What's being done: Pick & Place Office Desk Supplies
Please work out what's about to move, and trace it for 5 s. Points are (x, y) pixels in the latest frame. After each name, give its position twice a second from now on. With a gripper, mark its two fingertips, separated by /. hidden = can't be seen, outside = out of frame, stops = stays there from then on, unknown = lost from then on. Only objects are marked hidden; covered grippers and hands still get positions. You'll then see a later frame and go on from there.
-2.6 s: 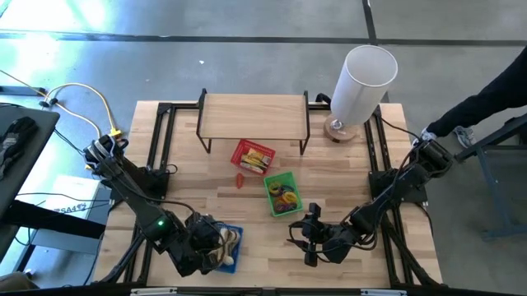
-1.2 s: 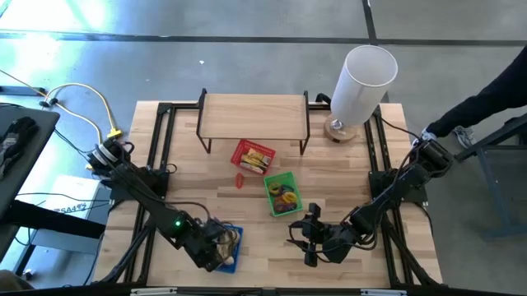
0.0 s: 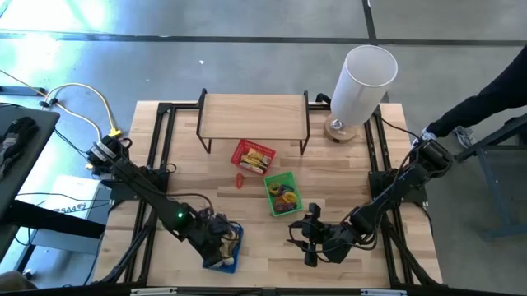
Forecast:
robot's left gripper: (223, 238)/(224, 244) (225, 230)/(225, 237) (235, 214)/(234, 220) (237, 186)/(236, 193) (238, 179)/(238, 189) (244, 178)/(243, 187) (239, 182)/(240, 191) (239, 181)/(240, 190) (239, 181)/(240, 190) (239, 181)/(240, 190) (234, 187)/(235, 192)
robot's right gripper: (287, 240)/(289, 228) (286, 240)/(287, 228) (282, 238)/(284, 226) (282, 236)/(283, 224) (281, 230)/(282, 218) (285, 227)/(287, 215) stops

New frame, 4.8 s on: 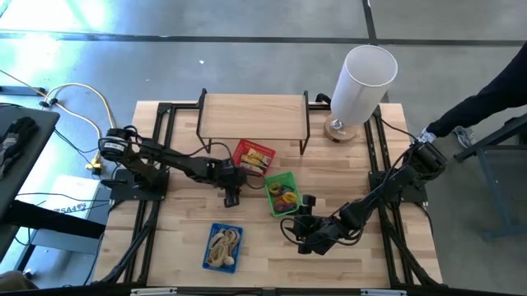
orange-red hair tie: hidden hidden hidden (247, 223) (252, 218) (256, 214) (259, 215) (269, 211) (275, 191) stops
robot's left gripper: (238, 183)/(239, 192) (233, 192)/(233, 193) (240, 202)/(240, 202) (244, 233)/(244, 233) (245, 235)/(245, 235) (254, 218)/(254, 218) (256, 216)/(255, 217) (259, 207)/(256, 217) (256, 206)/(254, 216) stops
robot's right gripper: (285, 227)/(287, 215) (285, 227)/(286, 216) (283, 230)/(284, 218) (274, 230)/(274, 218) (261, 227)/(260, 215) (257, 224)/(255, 212) (258, 221)/(258, 220) (263, 219)/(263, 219) (276, 190)/(276, 190) (281, 192)/(282, 191) (280, 191)/(283, 185)

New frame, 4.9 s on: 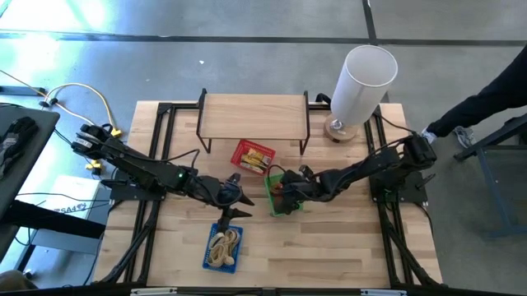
orange-red hair tie: (277, 188) (277, 189) (278, 189) (278, 189) (278, 191) (274, 194) (271, 180) (272, 139) (278, 115) (280, 112) (282, 112)
green plastic basket: (283, 194) (283, 194) (283, 194) (283, 194) (284, 195) (280, 198) (277, 183) (277, 143) (285, 120) (287, 117) (288, 116)
robot's left gripper: (254, 206)/(252, 216) (250, 208)/(248, 218) (248, 211)/(246, 221) (248, 211)/(246, 221) (247, 211)/(245, 221) (245, 211)/(243, 220) (243, 211)/(240, 221) stops
robot's right gripper: (280, 191)/(283, 186) (289, 214)/(289, 208) (289, 215)/(289, 209) (291, 213)/(290, 206) (293, 215)/(292, 212) (289, 216)/(289, 215) (287, 207)/(287, 207) (285, 163)/(285, 163) (288, 136)/(288, 136) (291, 136)/(291, 136) (291, 135)/(291, 132)

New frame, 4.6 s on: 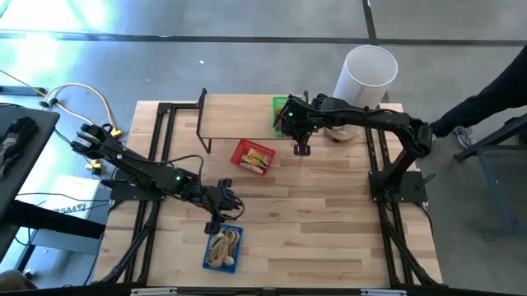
robot's left gripper: (239, 210)/(237, 220) (239, 210)/(237, 220) (239, 210)/(237, 220) (234, 219)/(231, 229) (227, 245)/(222, 256) (208, 272)/(202, 283) (213, 277)/(208, 287) (216, 268)/(211, 279) (217, 267)/(212, 277) stops
robot's right gripper: (291, 136)/(291, 136) (291, 135)/(291, 131) (291, 147)/(291, 138) (292, 202)/(290, 193) (290, 224)/(287, 214) (293, 244)/(291, 234) (293, 258)/(291, 247) (286, 262)/(284, 252) (278, 265)/(276, 254) stops

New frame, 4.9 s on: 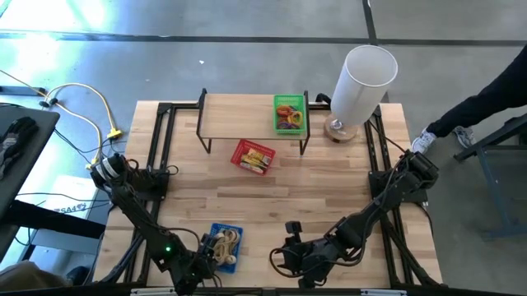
blue plastic basket: (223, 247) (226, 248) (228, 231) (230, 187) (231, 144) (226, 125) (220, 113) (218, 112) stops
robot's left gripper: (217, 264)/(212, 273) (216, 266)/(214, 270) (216, 267)/(216, 267) (219, 233)/(219, 233) (227, 168)/(227, 168) (220, 130)/(220, 130) (216, 127)/(216, 127) (214, 131)/(214, 131) (214, 133)/(214, 135) (214, 127)/(215, 134) (215, 121)/(216, 128)
robot's right gripper: (278, 265)/(276, 255) (278, 265)/(276, 255) (278, 265)/(275, 255) (275, 265)/(273, 254) (269, 253)/(266, 242) (263, 242)/(261, 232) (263, 242)/(261, 233) stops

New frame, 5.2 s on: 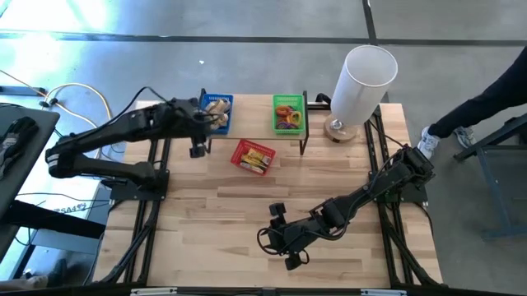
red plastic basket: (253, 157) (253, 157) (253, 157) (253, 157) (252, 158) (248, 173) (245, 202) (244, 208) stops
robot's left gripper: (215, 122)/(216, 130) (225, 164)/(223, 171) (238, 167)/(237, 174) (243, 162)/(243, 168) (242, 167)/(242, 172) (239, 184)/(239, 184) (231, 208)/(231, 208) (229, 214)/(229, 214) stops
robot's right gripper: (264, 246)/(262, 236) (267, 245)/(264, 235) (270, 249)/(267, 240) (270, 249)/(267, 240) (270, 249)/(267, 239) (271, 248)/(268, 239) (272, 232)/(268, 224) (262, 228)/(258, 222) (260, 228)/(256, 222) (260, 227)/(256, 220) (258, 225)/(258, 225)

